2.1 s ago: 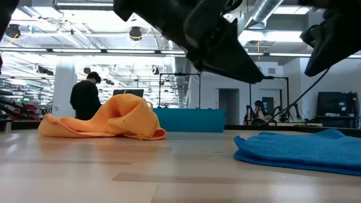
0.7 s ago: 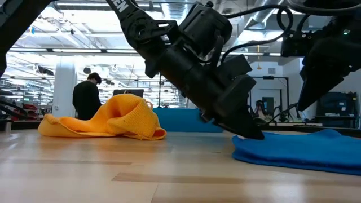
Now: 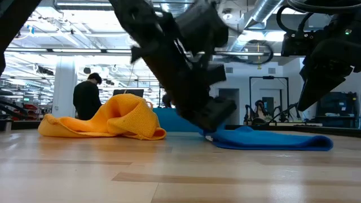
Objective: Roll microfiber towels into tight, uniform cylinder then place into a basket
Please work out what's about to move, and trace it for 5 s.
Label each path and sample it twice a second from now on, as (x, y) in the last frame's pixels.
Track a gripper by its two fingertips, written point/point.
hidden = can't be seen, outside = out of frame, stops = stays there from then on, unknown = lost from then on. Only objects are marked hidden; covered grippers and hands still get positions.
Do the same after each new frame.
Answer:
blue microfiber towel: (264, 139) (251, 135) (251, 139) (251, 140) (251, 140) (251, 140) (251, 140) (264, 141) (277, 142) (291, 143) (296, 143)
robot's left gripper: (211, 130)/(213, 131) (212, 104)/(214, 105) (198, 128)/(200, 129) (194, 128)/(199, 132) (195, 127)/(200, 131) (178, 111)/(181, 115) (167, 103)/(170, 108) (169, 105)/(172, 110) (174, 104)/(177, 109) (173, 113)/(175, 116) (184, 111)/(184, 114)
robot's right gripper: (301, 110)/(301, 110) (301, 110)/(300, 110) (271, 95)/(271, 95) (275, 98)/(274, 98) (268, 91)/(268, 92) (237, 111)/(237, 111) (235, 139)/(235, 139) (274, 136)/(274, 135) (283, 135)/(282, 135) (313, 147)/(312, 147) (311, 139)/(309, 138)

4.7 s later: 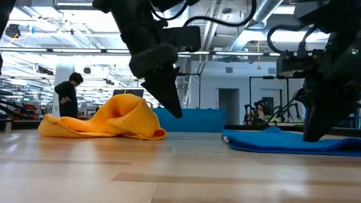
blue microfiber towel: (296, 143) (296, 143) (296, 143) (296, 143) (296, 143) (297, 143) (297, 143) (297, 142) (292, 129) (286, 113) (279, 97)
robot's left gripper: (179, 114)/(180, 116) (185, 111)/(186, 113) (202, 108)/(203, 110) (227, 88)/(227, 87) (251, 107)/(252, 111) (255, 124)/(255, 134) (263, 143)/(265, 156) (250, 148)/(252, 157) (254, 155)/(254, 156) (245, 114)/(245, 114) (232, 46)/(232, 46)
robot's right gripper: (311, 147)/(310, 147) (315, 133)/(313, 132) (333, 92)/(331, 92) (359, 75)/(355, 76) outside outside/(339, 142) outside/(337, 148) outside/(340, 149) (353, 154)/(349, 153) outside outside

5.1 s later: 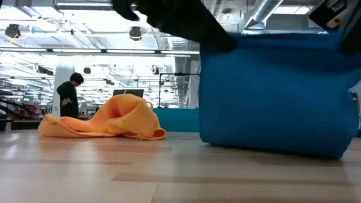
blue microfiber towel: (278, 94) (271, 117) (278, 125) (285, 132) (291, 138) (291, 139) (291, 140) (291, 140) (292, 140) (294, 139) (299, 139)
robot's left gripper: (232, 50)/(232, 50) (238, 79)/(238, 79) (240, 97)/(240, 98) (233, 102)/(234, 103) (229, 108)/(232, 110) (234, 109)/(236, 111) (234, 110)/(236, 112) (238, 107)/(240, 108) (253, 122)/(254, 126) (245, 133)/(245, 135) (239, 138)/(239, 140)
robot's right gripper: (356, 50)/(353, 51) (328, 95)/(327, 95) (321, 115)/(321, 114) (322, 125)/(321, 125) (313, 124)/(312, 123) (311, 125)/(309, 118) (314, 101)/(312, 95) (336, 100)/(328, 101) (348, 125)/(331, 125) outside/(345, 155) outside/(345, 148)

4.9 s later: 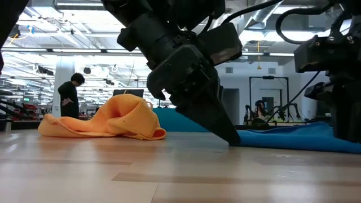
blue microfiber towel: (299, 139) (299, 139) (299, 139) (282, 136) (257, 134) (244, 130) (238, 132) (235, 134) (234, 134) stops
robot's left gripper: (239, 139)/(239, 141) (246, 125)/(248, 128) (255, 113)/(257, 115) (247, 142)/(247, 142) (224, 137)/(224, 137) (228, 107)/(228, 107) (209, 120)/(210, 120) (205, 126)/(208, 130) (205, 125)/(209, 129) (205, 125)/(209, 130) (211, 121)/(215, 126)
robot's right gripper: (360, 152)/(344, 149) (359, 124)/(343, 125) (346, 108)/(334, 112) (334, 109)/(325, 112) (327, 110)/(319, 112) (319, 110)/(311, 110) (314, 108)/(306, 108) (296, 108)/(291, 109) (280, 107)/(277, 107) (260, 109)/(260, 109) (253, 112)/(252, 111)

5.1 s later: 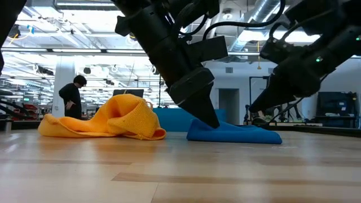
blue microfiber towel: (232, 134) (238, 134) (245, 135) (268, 137) (288, 139) (288, 139) (288, 139) (289, 139) (289, 139) (286, 137) (281, 134)
robot's left gripper: (211, 121)/(215, 126) (211, 121)/(215, 126) (196, 107)/(199, 111) (191, 107)/(194, 111) (226, 99)/(233, 98) (235, 120)/(243, 122) (240, 135)/(249, 137) (242, 132)/(250, 135) (245, 133)/(246, 133) (244, 110)/(244, 110) (244, 105)/(244, 105)
robot's right gripper: (249, 111)/(250, 111) (249, 125)/(249, 124) (255, 140)/(255, 138) (300, 138)/(293, 138) (299, 111)/(291, 114) (300, 114)/(293, 116) (300, 113)/(292, 115) (300, 114)/(293, 116) (300, 114)/(293, 116) (299, 113)/(292, 116) (295, 113)/(289, 115)

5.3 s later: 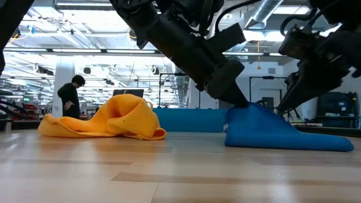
blue microfiber towel: (278, 133) (278, 133) (278, 134) (278, 134) (279, 132) (279, 130) (283, 134) (288, 138) stops
robot's left gripper: (245, 104)/(246, 105) (245, 105)/(245, 105) (243, 108)/(243, 108) (241, 109)/(241, 110) (240, 108)/(241, 108) (242, 105)/(242, 105) (239, 108)/(239, 109) (233, 112)/(235, 115) (235, 105)/(239, 110) (231, 94)/(230, 101) (244, 93)/(242, 98)
robot's right gripper: (283, 109)/(279, 111) (287, 121)/(284, 122) (291, 139)/(288, 138) (291, 132)/(291, 132) (299, 120)/(299, 120) (304, 115)/(304, 115) (302, 130)/(302, 130) (299, 132)/(299, 131) (299, 122)/(299, 120) (318, 68)/(312, 72) (340, 84)/(328, 85)

